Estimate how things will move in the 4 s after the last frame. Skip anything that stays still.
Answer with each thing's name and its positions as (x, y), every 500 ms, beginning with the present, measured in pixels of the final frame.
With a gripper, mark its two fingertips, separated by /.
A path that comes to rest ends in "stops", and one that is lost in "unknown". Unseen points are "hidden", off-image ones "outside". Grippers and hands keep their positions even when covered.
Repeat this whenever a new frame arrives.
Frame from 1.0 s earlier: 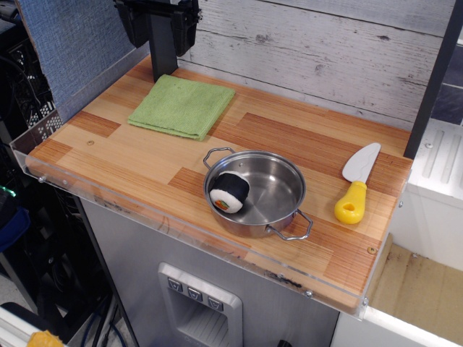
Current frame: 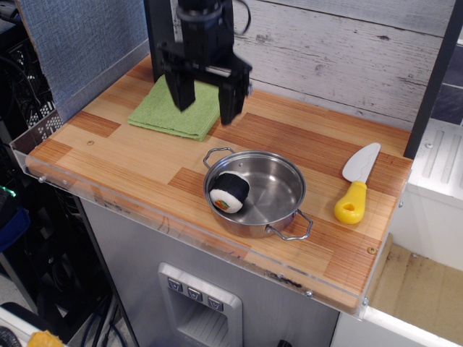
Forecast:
plush sushi roll: (229, 192) (229, 192) (229, 192) (233, 201) (235, 206) (237, 182) (263, 96) (292, 124) (299, 133)
black robot gripper: (183, 109)/(227, 123) (205, 143)/(248, 163) (216, 180)/(258, 203) (221, 190)/(261, 215) (221, 203)/(259, 227) (228, 181)/(252, 200) (252, 97)/(279, 110) (281, 125)/(306, 136) (271, 117)/(311, 137)

